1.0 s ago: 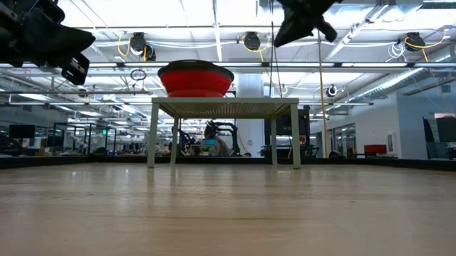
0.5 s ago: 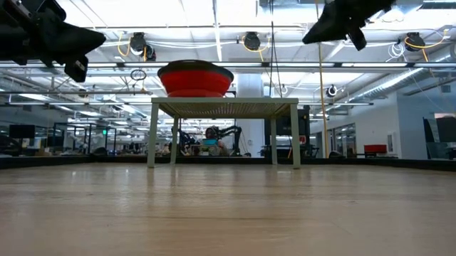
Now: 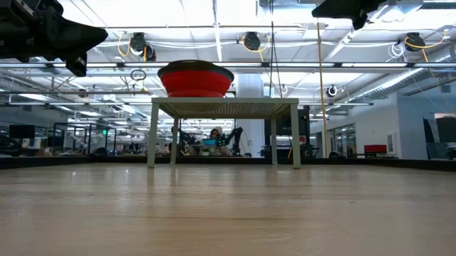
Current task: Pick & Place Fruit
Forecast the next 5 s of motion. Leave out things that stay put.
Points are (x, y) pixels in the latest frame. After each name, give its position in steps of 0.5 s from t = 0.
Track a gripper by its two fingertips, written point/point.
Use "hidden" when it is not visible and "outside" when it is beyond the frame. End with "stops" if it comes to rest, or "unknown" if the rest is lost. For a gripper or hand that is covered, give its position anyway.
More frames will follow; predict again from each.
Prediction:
robot's left gripper: (106, 33)/(104, 31) (106, 34)/(104, 32) (111, 42)/(110, 40) (112, 44)/(112, 43) (110, 50)/(109, 49) (110, 59)/(109, 58) (109, 67)/(108, 66) stops
robot's right gripper: (310, 15)/(310, 15) (324, 14)/(324, 14) (332, 18)/(332, 18) (354, 19)/(354, 19) (356, 37)/(356, 37) (357, 61)/(357, 61) (361, 65)/(361, 65) stops

